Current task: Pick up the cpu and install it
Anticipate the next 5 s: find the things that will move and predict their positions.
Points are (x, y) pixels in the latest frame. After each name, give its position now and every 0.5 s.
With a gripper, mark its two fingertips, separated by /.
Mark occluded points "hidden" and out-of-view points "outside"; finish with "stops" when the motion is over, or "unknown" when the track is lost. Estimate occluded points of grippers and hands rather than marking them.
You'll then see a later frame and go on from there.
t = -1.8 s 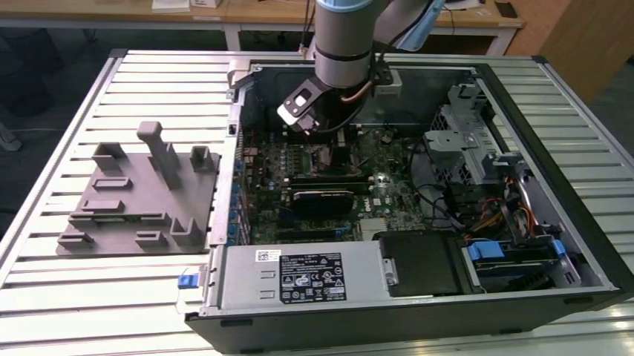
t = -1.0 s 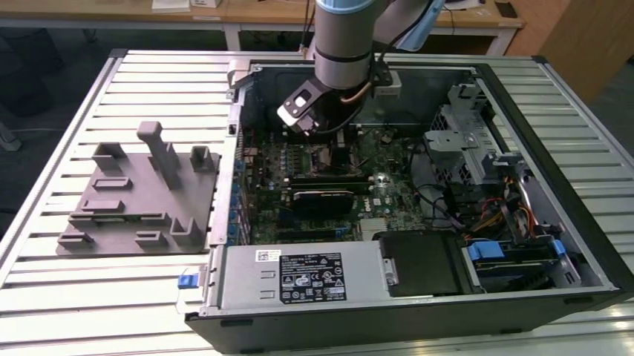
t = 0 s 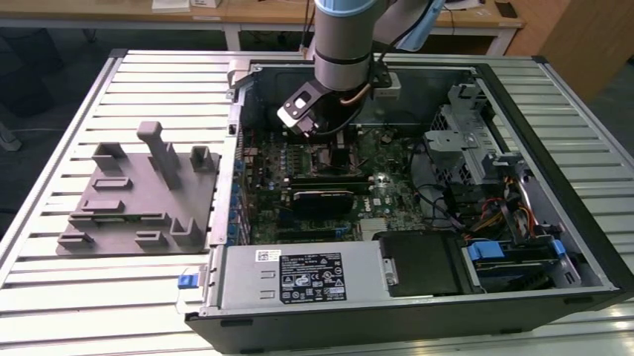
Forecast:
gripper: (335, 170)/(333, 152) (335, 170)/(333, 152) (335, 170)/(333, 152) (335, 170)/(333, 152) (335, 171)/(333, 150) (335, 170)/(333, 149) (336, 166)/(334, 145) (336, 162)/(334, 141) stops

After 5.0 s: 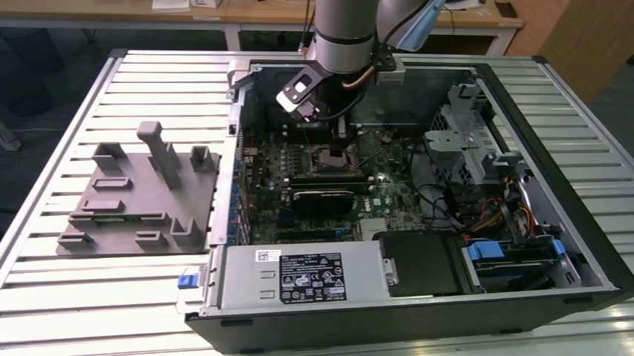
gripper: (336, 157)/(335, 146) (335, 153)/(335, 150) (335, 151)/(335, 151) (335, 150)/(335, 150) (336, 148)/(336, 147) (336, 145)/(336, 145) (337, 141)/(337, 141) (337, 141)/(337, 141) (337, 141)/(337, 141) (337, 141)/(337, 141) (343, 141)/(343, 140)

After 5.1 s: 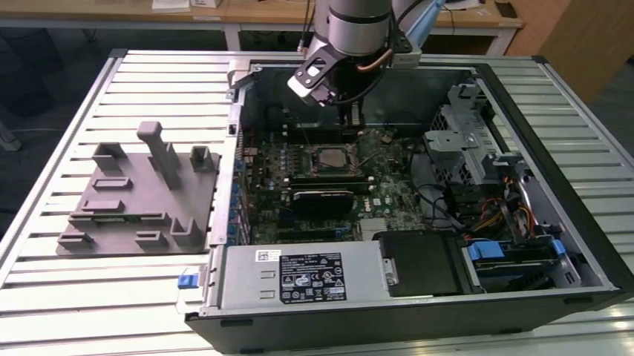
gripper: (345, 141)/(345, 140) (352, 141)/(352, 140) (353, 138)/(353, 138) (354, 135)/(354, 134) (358, 135)/(358, 134) (367, 135)/(367, 134) (375, 134)/(375, 134) (383, 134)/(383, 134) (389, 134)/(389, 134) (389, 138)/(389, 137) (388, 141)/(388, 141)

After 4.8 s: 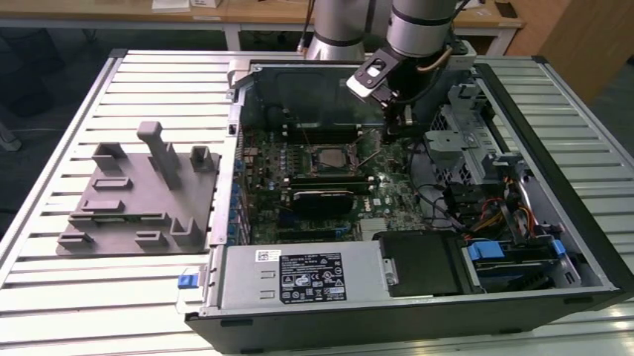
metal CPU socket retention frame: (368, 147) (368, 147) (368, 147) (368, 147) (367, 147) (364, 147) (360, 146) (353, 149) (347, 152) (341, 154) (335, 157)
gripper: (389, 139)/(389, 139) (388, 142)/(388, 142) (387, 142)/(387, 141) (387, 142)/(387, 141) (386, 142)/(386, 141) (380, 142)/(380, 142) (374, 142)/(374, 142) (367, 142)/(367, 142) (361, 142)/(361, 142) (356, 142)/(356, 142) (354, 142)/(354, 142)

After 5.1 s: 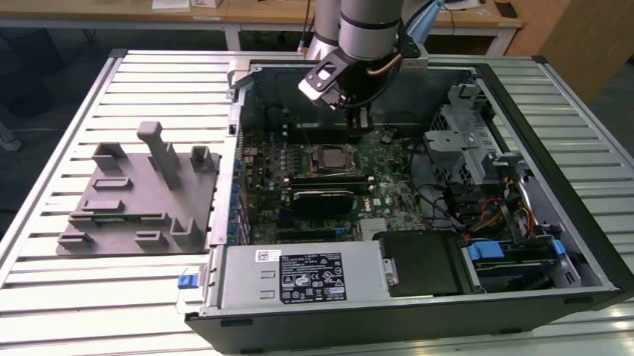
gripper: (353, 142)/(353, 142) (350, 144)/(350, 144) (346, 146)/(346, 145) (341, 147)/(341, 147) (337, 149)/(337, 149) stops

